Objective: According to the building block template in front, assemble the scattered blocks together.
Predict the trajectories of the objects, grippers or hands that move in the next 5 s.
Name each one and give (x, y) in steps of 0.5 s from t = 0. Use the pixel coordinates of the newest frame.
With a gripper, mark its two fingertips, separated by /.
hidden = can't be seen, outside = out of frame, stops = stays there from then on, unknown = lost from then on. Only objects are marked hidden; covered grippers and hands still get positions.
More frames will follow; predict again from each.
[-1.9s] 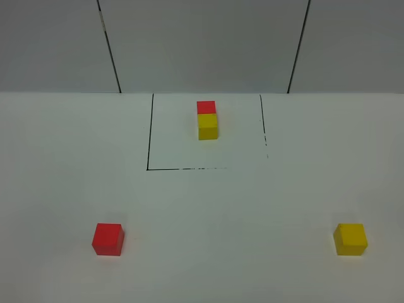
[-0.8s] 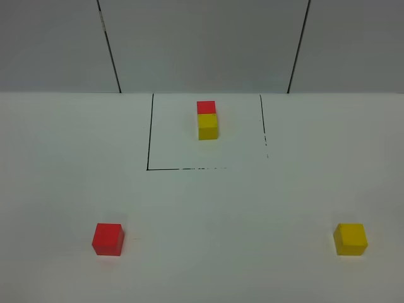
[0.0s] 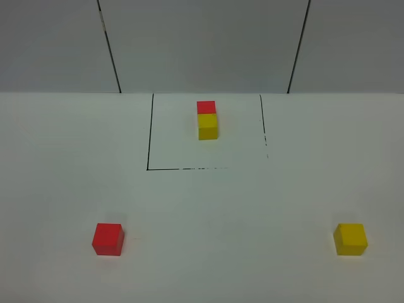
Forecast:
red cube: (108, 239) (108, 239) (108, 239) (108, 239) (108, 239) (107, 240) (103, 240) (105, 225) (140, 175) (186, 181) (198, 204)
left gripper: outside (47, 221)/(86, 219) (56, 227)/(119, 227) (62, 239)/(122, 239) (83, 249)/(136, 247) (83, 249)/(124, 250) (89, 251)/(117, 251) (91, 230)/(119, 235) (135, 170)/(147, 184) (186, 174)/(184, 200) (198, 196)/(196, 224)

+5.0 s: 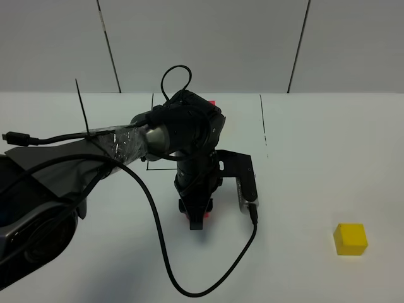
left gripper: (198, 196)/(196, 224) (201, 194)/(197, 223) (202, 196)/(196, 226) (202, 196)/(196, 226) (203, 185)/(199, 232) (207, 161)/(209, 199) (135, 109)/(152, 130) outside outside outside outside

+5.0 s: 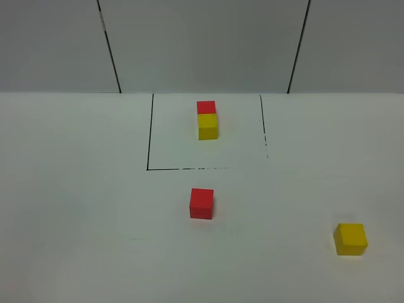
right gripper: outside outside outside outside outside outside outside (343, 242)/(402, 240) (316, 244)/(382, 242) (315, 248)/(378, 248) (317, 250)/(375, 252)

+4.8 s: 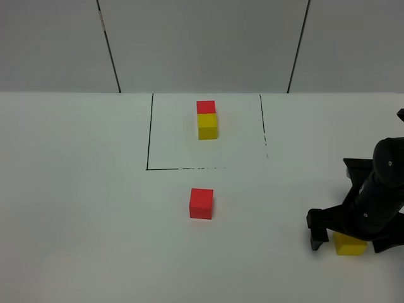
yellow cube: (350, 239) (350, 239) (350, 239) (350, 239) (335, 231) (300, 207) (266, 184) (250, 200) (236, 208) (230, 208) (228, 207)
right gripper: (314, 250)/(376, 252) (319, 251)/(373, 252) (324, 252)/(369, 252) (329, 252)/(366, 252) (323, 245)/(346, 239) (296, 227)/(306, 209) (269, 208)/(266, 179) (252, 222)/(250, 193) (236, 229)/(236, 201) (230, 229)/(230, 200) (228, 228)/(228, 200)

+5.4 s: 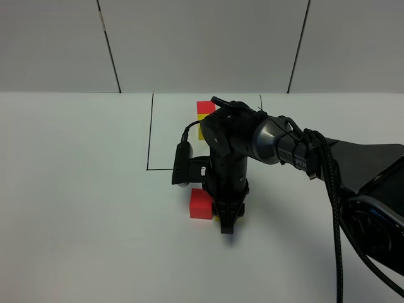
right gripper: (227, 227)/(227, 199) (225, 225)/(224, 197) (225, 225)/(224, 197) (219, 231)/(222, 183) (209, 200)/(220, 161) (260, 183)/(262, 145) (311, 167)/(304, 128) (339, 157)/(325, 121) (273, 174)/(268, 145) (225, 203)/(229, 162) (215, 220)/(220, 174)

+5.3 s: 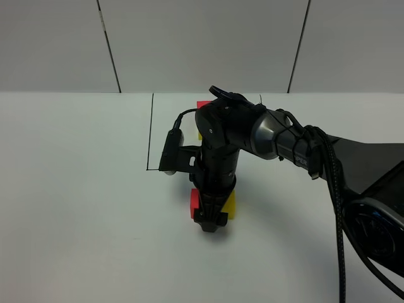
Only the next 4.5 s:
red cube: (201, 204) (201, 204) (201, 204) (200, 203) (210, 200) hidden hidden hidden hidden hidden
yellow cube: (223, 204) (223, 204) (224, 204) (222, 207) (220, 215) (216, 217) (212, 216) (210, 217) (209, 220) (208, 222)
right gripper: (209, 230)/(215, 182) (208, 236)/(214, 185) (208, 233)/(213, 190) (204, 227)/(214, 196) (203, 219)/(226, 204) (201, 215)/(228, 208) (198, 213)/(225, 211) (192, 214)/(223, 214) (184, 217)/(223, 218) (179, 220)/(223, 220)

